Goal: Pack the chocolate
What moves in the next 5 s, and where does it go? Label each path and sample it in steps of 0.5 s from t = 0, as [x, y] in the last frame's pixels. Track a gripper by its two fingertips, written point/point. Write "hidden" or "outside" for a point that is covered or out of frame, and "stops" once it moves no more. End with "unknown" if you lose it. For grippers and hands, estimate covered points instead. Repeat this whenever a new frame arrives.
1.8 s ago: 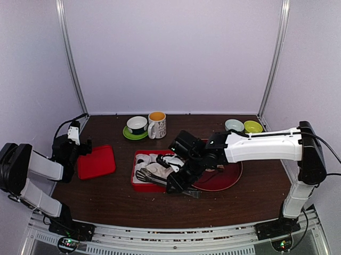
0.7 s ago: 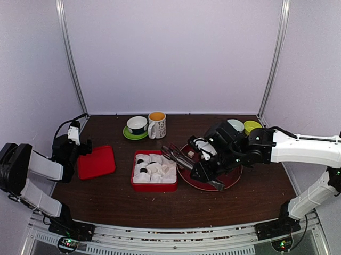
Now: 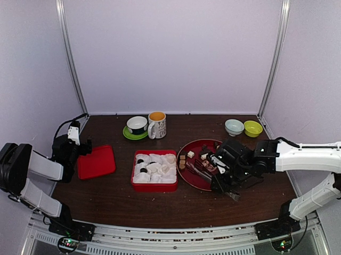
metal tongs: [212, 180] [207, 183] [200, 180] [199, 175] [198, 167] [187, 180] [181, 184] [178, 185] [181, 179] [193, 163] [215, 161]
tan chocolate cube: [182, 166] [182, 166] [182, 166] [182, 162] [178, 153] [163, 169] [156, 176] [153, 180] stops
right gripper: [212, 188]/[220, 181] [206, 190]/[214, 183] [200, 187]/[208, 180] [200, 182]/[206, 177] [199, 175]/[204, 169] [189, 188]/[194, 181] [184, 192]/[189, 184] [181, 193]/[186, 185] [183, 188]/[188, 179] [194, 173]/[201, 165] [214, 171]/[222, 165]

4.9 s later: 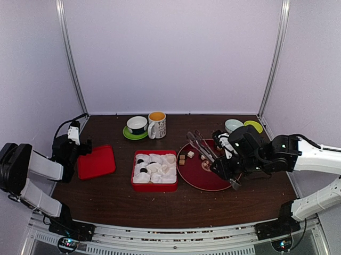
metal tongs: [212, 158] [224, 169] [236, 180] [233, 181] [232, 182] [232, 183] [219, 183] [205, 183] [196, 183] [204, 177] [211, 171]
right gripper: [211, 168]/[219, 161] [224, 179]/[232, 173] [236, 189]/[244, 184] [232, 191]/[241, 186] [231, 192]/[240, 187] [232, 193]/[239, 189] [220, 192]/[226, 187] [208, 192]/[213, 186] [199, 192]/[204, 185] [204, 186]/[211, 180] [210, 181]/[218, 174]

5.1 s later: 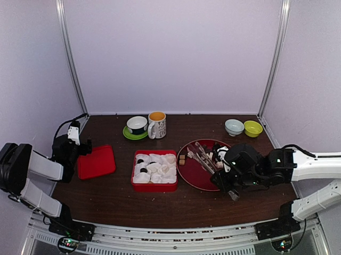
metal tongs: [213, 169] [222, 172] [214, 174] [211, 173] [211, 176] stops
left gripper: [90, 139]/[90, 143] [90, 139]/[90, 143] [90, 139]/[90, 143] [90, 139]/[90, 143] [90, 139]/[90, 143] [87, 137]/[87, 141] [77, 127]/[79, 131] [76, 144]/[81, 153] [78, 157]/[82, 168] [81, 161]/[84, 170] [81, 164]/[83, 168]
right gripper: [211, 180]/[220, 173] [222, 182]/[230, 177] [212, 184]/[221, 179] [209, 181]/[220, 176] [214, 173]/[218, 164] [219, 165]/[218, 154] [224, 159]/[221, 147] [226, 162]/[222, 149] stops

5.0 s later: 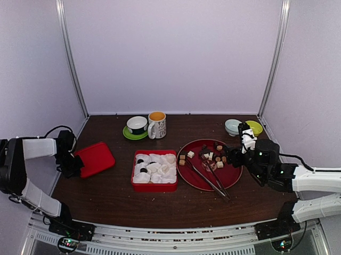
red square lid: [94, 160] [96, 137] [116, 144] [129, 155] [140, 166] [150, 177] [151, 180] [149, 177] [144, 147] [160, 144] [155, 152]
left gripper: [82, 164]/[83, 168] [79, 158]/[80, 160] [97, 165]/[97, 167] [106, 171]/[106, 174] [114, 178]/[114, 180] [122, 184]/[121, 186] [123, 181]/[122, 185] [116, 161]/[115, 164] [94, 144]/[93, 147] [116, 144]/[115, 148] [119, 144]/[119, 147]
right gripper: [228, 161]/[224, 148] [222, 164]/[217, 151] [185, 175]/[188, 162] [179, 189]/[178, 176] [173, 193]/[171, 180] [166, 197]/[163, 184] [166, 196]/[163, 189] [165, 189]/[164, 184] [167, 155]/[168, 150] [182, 146]/[182, 143] [175, 150]/[175, 147]

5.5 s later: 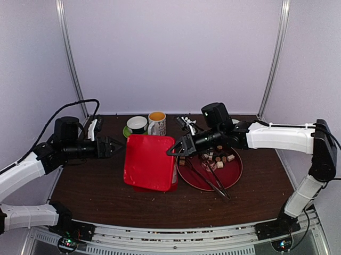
left gripper: [124, 144]/[123, 147] [130, 155]/[129, 157] [133, 163]/[132, 166] [135, 167]/[134, 170] [135, 168]/[134, 171] [136, 166]/[135, 169] [137, 165]/[136, 168] [136, 165]/[134, 167] [135, 165]/[134, 167] [137, 165]/[136, 168] [139, 165]/[138, 168]
right gripper: [167, 154]/[167, 151] [165, 155]/[165, 152] [167, 154]/[167, 152] [171, 152]/[171, 150] [174, 152]/[174, 150] [177, 146]/[177, 144] [173, 164]/[173, 162] [172, 170]/[172, 167] [172, 169]/[172, 167] [174, 171]/[174, 169] [175, 175]/[175, 172]

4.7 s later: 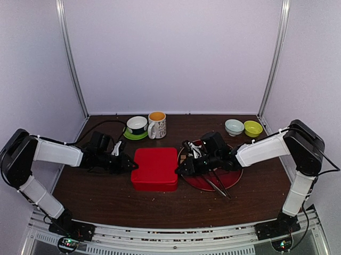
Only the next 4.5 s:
red square lid: [155, 165] [155, 166] [155, 166] [156, 166] [156, 166] [157, 166] [156, 168] [153, 170] [150, 172] [148, 175]
red box with white paper cups: [155, 171] [155, 171] [155, 171] [156, 171] [156, 171] [157, 171] [156, 174] [153, 176] [151, 177] [149, 180]
left gripper: [139, 165]/[137, 168] [139, 165]/[138, 168] [140, 165]/[139, 167] [141, 164]/[140, 167] [140, 161]/[138, 164] [135, 173]/[134, 175] [140, 183]/[139, 186] [137, 184]/[136, 188] [128, 182]/[127, 185] [124, 177]/[123, 180]
right gripper: [175, 173]/[175, 170] [175, 176]/[175, 173] [174, 179]/[174, 176] [174, 181]/[174, 178] [175, 163]/[175, 160] [165, 152]/[165, 149] [164, 155]/[164, 153] [167, 168]/[167, 165] [169, 182]/[169, 180] [166, 188]/[166, 186]

